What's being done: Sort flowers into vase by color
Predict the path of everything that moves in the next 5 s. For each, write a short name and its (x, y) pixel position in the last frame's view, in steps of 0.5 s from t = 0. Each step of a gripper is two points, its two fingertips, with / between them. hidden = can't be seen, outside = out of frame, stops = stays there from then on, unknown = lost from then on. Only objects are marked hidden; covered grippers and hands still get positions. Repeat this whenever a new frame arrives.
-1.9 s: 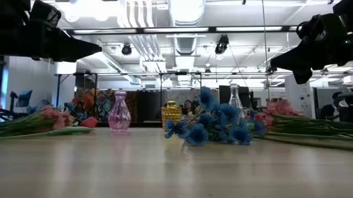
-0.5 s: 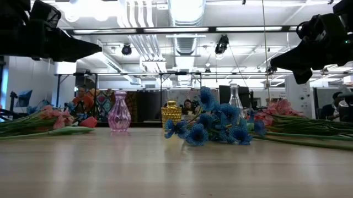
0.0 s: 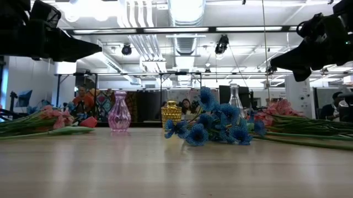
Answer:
red tulip with green stem: (58, 130) (58, 130) (58, 130) (58, 130) (58, 130) (58, 130) (58, 130) (58, 130) (58, 130) (65, 131) (87, 93)
robot's left gripper: (101, 50)/(99, 49) (100, 36)/(98, 28) (101, 37)/(99, 27) (97, 37)/(99, 30) (74, 81)/(79, 78) (35, 114)/(44, 116) (38, 120)/(47, 122) (38, 129)/(47, 132) (39, 132)/(48, 135) (49, 136)/(50, 136) (62, 120)/(62, 120)
robot's right gripper: (272, 70)/(272, 71) (272, 70)/(272, 71) (269, 55)/(269, 56) (269, 53)/(268, 54) (269, 53)/(268, 54) (268, 54)/(268, 56) (267, 46)/(267, 48) (254, 42)/(253, 43) (248, 41)/(247, 42) (248, 38)/(248, 39) (249, 41)/(248, 42)

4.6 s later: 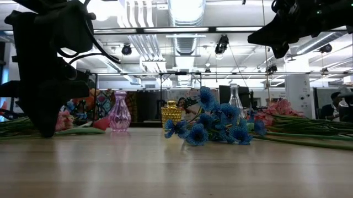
red tulip with green stem: (67, 131) (92, 84) (116, 36) (133, 16) (130, 25) (126, 29) (127, 35) (129, 39) (128, 40) (125, 40) (120, 42)
robot's left gripper: (49, 136)/(50, 136) (68, 107)/(68, 107) (123, 25)/(123, 25) (135, 5)/(135, 5) (133, 22)/(133, 22) (125, 31)/(125, 31) (128, 36)/(128, 36) (130, 39)/(130, 39) (129, 39)/(129, 39) (126, 37)/(126, 37) (121, 40)/(121, 40)
robot's right gripper: (248, 39)/(248, 40) (249, 41)/(248, 42) (249, 41)/(248, 42) (249, 41)/(248, 42) (249, 42)/(248, 43) (250, 48)/(250, 49) stops

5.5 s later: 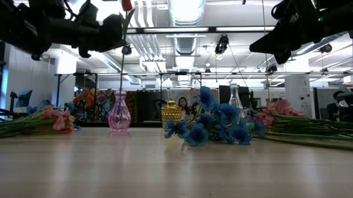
red tulip with green stem: (124, 44) (126, 46) (126, 47) (126, 47) (127, 47) (126, 48) (126, 49) (125, 49) (125, 49) stops
robot's left gripper: (125, 43)/(125, 43) (126, 46)/(126, 46) (127, 46)/(127, 46) (126, 47)/(126, 47) (127, 47)/(127, 47) (126, 48)/(126, 48) (126, 48)/(126, 48) (126, 48)/(126, 48) stops

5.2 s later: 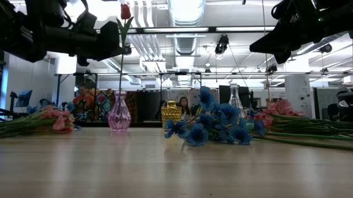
red tulip with green stem: (123, 52) (123, 52) (123, 52) (124, 54) (124, 54) (124, 55) (124, 57) (126, 60) (128, 63) (129, 65) (130, 68)
robot's left gripper: (123, 51)/(123, 51) (123, 51)/(123, 51) (124, 52)/(124, 52) (124, 54)/(124, 54) (124, 55)/(124, 55) (124, 55)/(124, 55) (124, 55)/(124, 55) (128, 60)/(128, 60) (128, 63)/(128, 63) stops

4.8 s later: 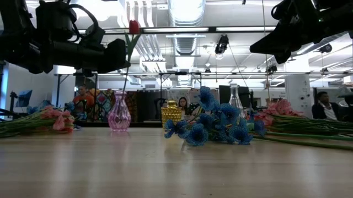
bunch of blue flowers: (214, 122) (214, 122) (214, 122) (214, 122) (214, 122) (214, 122) (214, 122) (215, 120) (229, 108) (252, 91) (277, 65)
robot's left gripper: (128, 64)/(129, 64) (126, 65)/(131, 64) (114, 59)/(120, 58) (113, 45)/(117, 44) (125, 36)/(129, 36) (127, 38)/(129, 40) (121, 37)/(122, 40) (119, 34)/(120, 37) (123, 35)/(124, 38) (138, 29)/(139, 30) (164, 38)/(165, 38)
robot's right gripper: (250, 49)/(250, 50) (250, 49)/(250, 50) (251, 50)/(251, 51) (241, 58)/(241, 59) (239, 63)/(240, 63) (219, 82)/(222, 84) (192, 102)/(201, 105) (177, 124)/(189, 126) (182, 131)/(189, 132) (195, 125)/(196, 125) (221, 58)/(221, 59)

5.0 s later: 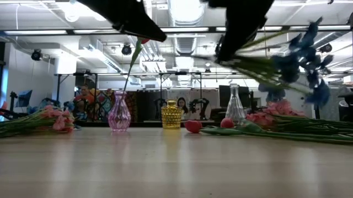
bunch of blue flowers: (277, 65) (291, 61) (297, 59) (296, 61) (296, 63) (296, 63) (292, 64) (265, 70) hidden hidden hidden
robot's left gripper: (164, 38)/(165, 38) (185, 38)/(187, 39) (192, 42)/(194, 44) (192, 42)/(193, 42) (195, 39)/(196, 40) (196, 37)/(197, 37) (196, 39)/(196, 39) (190, 42)/(190, 42) (160, 9)/(160, 9) outside outside
robot's right gripper: (221, 58)/(221, 59) (248, 63)/(248, 63) (239, 45)/(239, 46) (242, 48)/(242, 48) (242, 48)/(242, 48) (242, 48)/(242, 49) (242, 45)/(241, 47) outside/(231, 5) outside outside/(191, 6) outside

